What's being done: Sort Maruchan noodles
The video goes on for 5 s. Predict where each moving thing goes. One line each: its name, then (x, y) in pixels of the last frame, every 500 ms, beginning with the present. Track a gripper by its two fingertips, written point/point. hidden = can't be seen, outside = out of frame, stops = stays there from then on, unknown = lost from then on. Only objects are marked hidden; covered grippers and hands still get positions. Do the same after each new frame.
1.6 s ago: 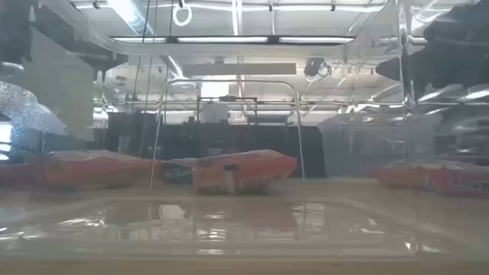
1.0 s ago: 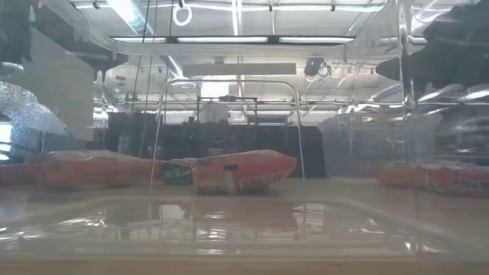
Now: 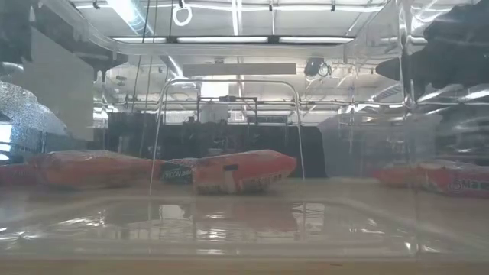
red-orange Maruchan noodle packet: (416, 175) (416, 175) (416, 175) (416, 175) (416, 175) (416, 175) (416, 175) (414, 174) (397, 157) (357, 104) (358, 137)
robot's left gripper: (133, 63)/(133, 63) (133, 63)/(133, 63) (133, 63)/(133, 63) (134, 61)/(133, 60) (134, 60)/(134, 59) (134, 60)/(133, 60) (134, 55)/(134, 54) (134, 55)/(134, 54) (134, 55)/(134, 54) (128, 45)/(127, 44) (122, 39)/(121, 38)
robot's right gripper: (380, 69)/(377, 72) (380, 69)/(377, 72) (380, 69)/(377, 72) (377, 63)/(375, 64) (378, 55)/(376, 59) (380, 100)/(380, 100) (402, 155)/(400, 148) (403, 176)/(403, 169) (366, 136)/(366, 136) (335, 69)/(335, 69) (352, 103)/(352, 103)

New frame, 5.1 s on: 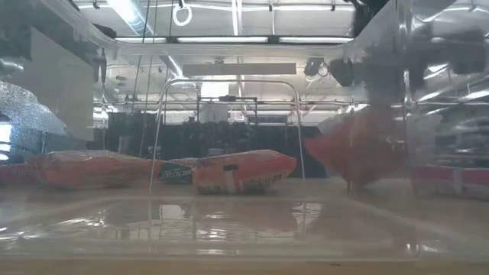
red-orange Maruchan noodle packet: (361, 147) (379, 161) (397, 174) (375, 152) (343, 121) (316, 85) (291, 47) (285, 33) (292, 33) (294, 33) (271, 20)
red Maruchan noodle packet: (460, 181) (471, 180) (483, 179) stops
robot's left gripper: (121, 41)/(120, 40) (123, 43)/(123, 42) (127, 47)/(127, 46) (127, 49)/(126, 48) outside outside outside outside/(243, 22) outside/(268, 24) (278, 9)/(270, 23) (269, 6)/(264, 13)
robot's right gripper: (381, 125)/(379, 125) (427, 145)/(412, 141) (370, 139)/(375, 137) (381, 176)/(384, 171) (337, 112)/(337, 112) (271, 17)/(271, 18) (271, 18)/(271, 18) (277, 14)/(277, 14) (275, 17)/(275, 17) (270, 12)/(270, 12) outside

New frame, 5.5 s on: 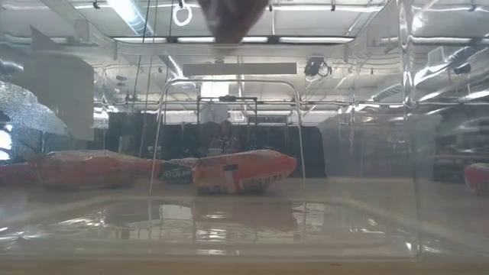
red-orange Maruchan noodle packet: (235, 0) (197, 21) (168, 21) (154, 72) (153, 106) (150, 118) (137, 114) (124, 117) (111, 124) (108, 124) (155, 88)
clear plastic bin: (229, 126) (224, 105) (227, 110) (219, 114) (214, 115) (215, 115) (236, 108) (236, 108) (228, 111) stops
robot's left gripper: outside outside outside (178, 40)/(167, 43) (172, 74)/(163, 76) (153, 81)/(145, 82) (148, 79)/(140, 80) (121, 67)/(109, 68) (134, 64)/(111, 67) (130, 69)/(121, 70) (158, 45)/(157, 45)
robot's right gripper: outside outside outside outside outside/(333, 8) outside (364, 25)/(352, 42) (349, 41)/(340, 50) (346, 33)/(337, 43) stops

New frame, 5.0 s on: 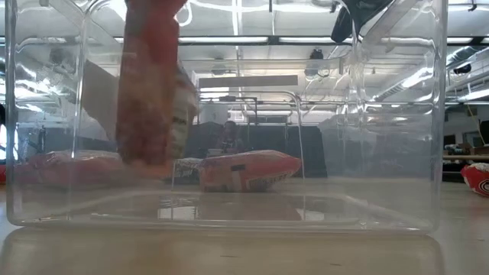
red-orange Maruchan noodle packet: (155, 88) (145, 106) (135, 124) (129, 122) (126, 122) stops
robot's left gripper: (158, 45)/(157, 45) (170, 65)/(169, 65) (143, 72)/(133, 73) (150, 65)/(118, 68) (168, 3)/(138, 1) (227, 12)/(222, 9) (258, 96)/(260, 92) (273, 120)/(290, 114) (263, 152)/(287, 150) (257, 164)/(277, 164) (261, 160)/(262, 160)
robot's right gripper: (346, 33)/(337, 43) (354, 28)/(343, 39) (355, 27)/(344, 39) (355, 27)/(344, 39) (354, 26)/(344, 38) outside/(332, 3) (380, 15)/(375, 22) (409, 44)/(399, 49) (431, 52)/(415, 58) (451, 38)/(430, 46) (454, 36)/(433, 45)

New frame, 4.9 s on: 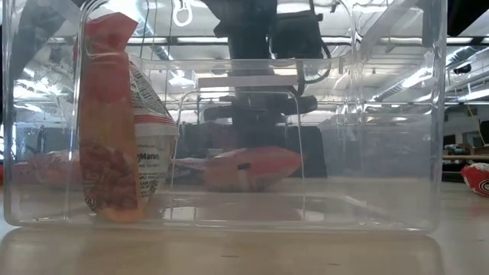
red-orange Maruchan noodle packet: (124, 122) (124, 122) (124, 122) (117, 123) (110, 124) stops
red-orange Maruchan noodle packet: (250, 169) (258, 168) (261, 169) (261, 169) (261, 169) (261, 169) (261, 169) (261, 169) (251, 170) (255, 166) (274, 134)
robot's left gripper: (262, 162)/(263, 163) (258, 157)/(262, 158) (286, 122)/(300, 121) (270, 136)/(285, 136) (273, 134)/(289, 131) (269, 114)/(274, 109) (284, 121)/(272, 119) (285, 149)/(273, 147) (271, 165)/(256, 162) (262, 165)/(261, 165) (275, 104)/(275, 104)
robot's right gripper: (452, 37)/(431, 46) outside/(460, 37) (474, 31)/(449, 42) (476, 28)/(451, 41) (480, 28)/(453, 41) (475, 31)/(448, 43) (452, 39)/(433, 51) (431, 39)/(418, 53) (423, 37)/(412, 51) (418, 40)/(409, 49) (431, 16)/(425, 24)

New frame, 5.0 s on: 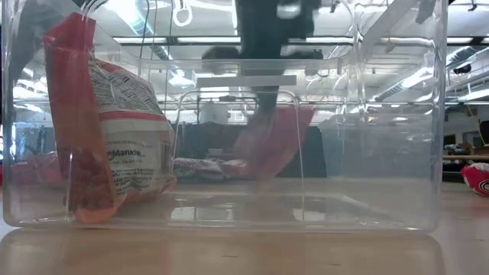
red-orange Maruchan noodle packet: (107, 125) (107, 123) (111, 123) (113, 124) (97, 125) (67, 127) (63, 128) (81, 128) (102, 128) stops
red-orange Maruchan noodle packet: (273, 142) (290, 19) (271, 0) (251, 63) (191, 126) (153, 133) (220, 129) (280, 116) (295, 105) (299, 105) (312, 111)
clear plastic bin: (225, 111) (233, 111) (244, 116) (237, 114) (202, 110) (166, 108) (158, 108) (175, 108) (197, 107) stops
robot's left gripper: (273, 112)/(273, 112) outside outside (260, 53)/(260, 53) (188, 101)/(188, 101) (141, 107)/(140, 107) (229, 101)/(229, 101) (290, 81)/(290, 81) (280, 72)/(280, 72) (282, 96)/(282, 96) (295, 108)/(295, 108)
robot's right gripper: (429, 16)/(423, 24) (460, 41)/(453, 48) (462, 43)/(455, 53) (457, 29)/(448, 41) (448, 31)/(441, 42) (431, 27)/(425, 39) (415, 8)/(407, 23) (326, 16)/(318, 31) (338, 24)/(329, 39) (380, 16)/(368, 33) (364, 36)/(355, 49)

